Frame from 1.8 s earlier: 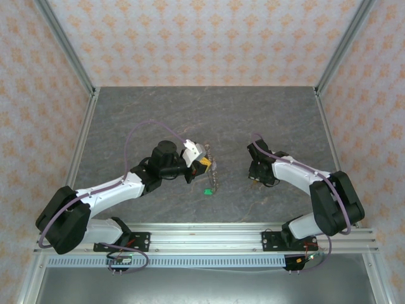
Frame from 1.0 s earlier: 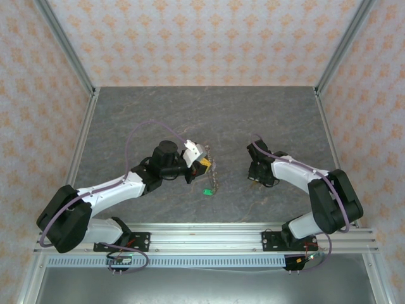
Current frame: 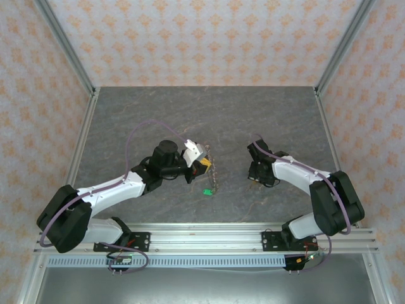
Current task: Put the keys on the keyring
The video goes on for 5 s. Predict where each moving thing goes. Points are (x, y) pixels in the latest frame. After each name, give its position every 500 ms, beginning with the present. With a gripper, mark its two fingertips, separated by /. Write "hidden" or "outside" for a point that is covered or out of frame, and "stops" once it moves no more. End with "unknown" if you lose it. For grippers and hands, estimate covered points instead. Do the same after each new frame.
large metal keyring: (212, 168) (215, 170) (217, 172) (220, 174) (221, 175) (222, 176) (222, 178) stops
key with green tag: (208, 192) (211, 194) (214, 196) (216, 198) (216, 199) (214, 199) stops
small brass key: (252, 184) (245, 179) (238, 174) (231, 171) (228, 174) (225, 176) stops
robot's left gripper: (210, 164)/(210, 164) (210, 164)/(210, 164) (214, 166)/(214, 166) (218, 169)/(218, 169) (220, 171)/(220, 171) (221, 172)/(221, 172) stops
robot's right gripper: (258, 177)/(259, 178) (254, 170)/(254, 170) (240, 162)/(240, 162) (234, 165)/(234, 165) (230, 170)/(230, 170) (226, 173)/(226, 173) stops

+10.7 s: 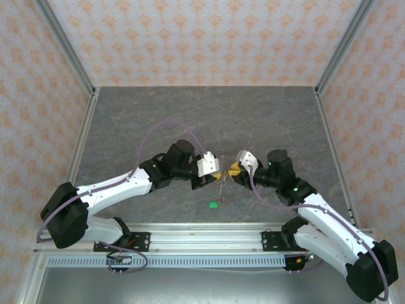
robot's right gripper: (230, 172)/(232, 167) (226, 173)/(227, 170) (226, 174)/(227, 170) (226, 177)/(228, 173) (224, 175)/(224, 175) stops

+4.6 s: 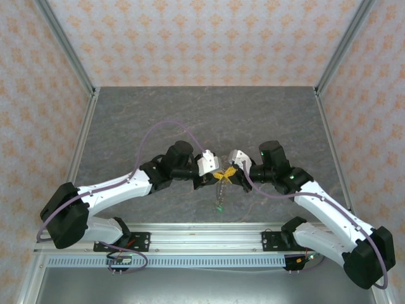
key with green tag: (219, 208) (211, 206) (211, 207) (216, 207) stops

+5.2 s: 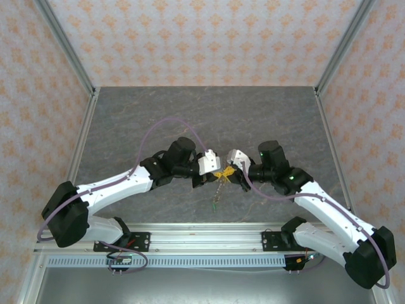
robot's right gripper: (224, 174)/(224, 174) (226, 175)/(227, 173) (224, 174)/(225, 172) (225, 174)/(225, 174) (225, 174)/(225, 174) (226, 177)/(227, 175) (229, 176)/(230, 173) (230, 173)/(232, 167) (228, 171)/(228, 170) (227, 173)/(228, 171) (230, 174)/(233, 170)

